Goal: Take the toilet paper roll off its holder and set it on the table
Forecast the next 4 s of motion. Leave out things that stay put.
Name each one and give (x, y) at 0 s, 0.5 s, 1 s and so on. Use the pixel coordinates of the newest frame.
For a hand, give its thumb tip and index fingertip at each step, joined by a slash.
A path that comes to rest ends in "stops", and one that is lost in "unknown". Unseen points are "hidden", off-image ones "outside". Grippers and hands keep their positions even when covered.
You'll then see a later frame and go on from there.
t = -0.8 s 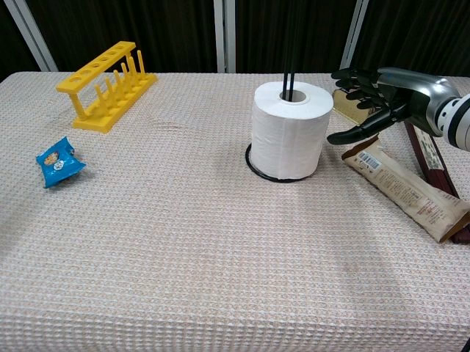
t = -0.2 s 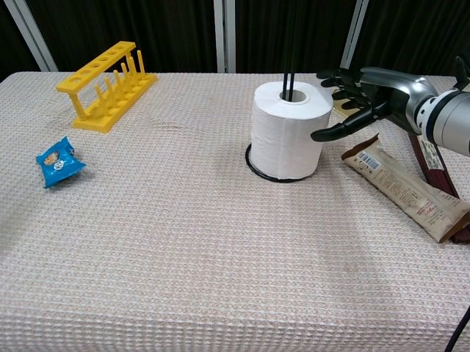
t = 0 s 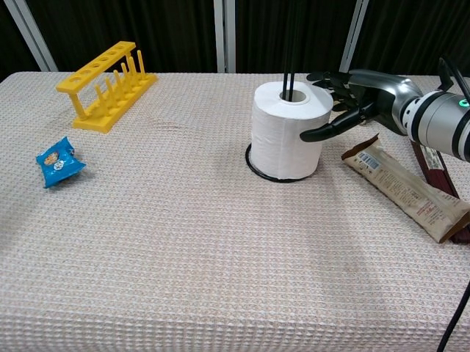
white toilet paper roll: (290, 130) (284, 129) (284, 112) hidden hidden hidden (351, 180) (333, 191) (333, 191)
black wire roll holder: (285, 121) (284, 121) (283, 122) (278, 119) (273, 118) stops
five-fingered robot hand: (300, 136)/(307, 77) (286, 126)/(300, 73) (286, 102)/(295, 62) outside outside outside (379, 202)/(347, 106) (361, 216)/(335, 108) outside

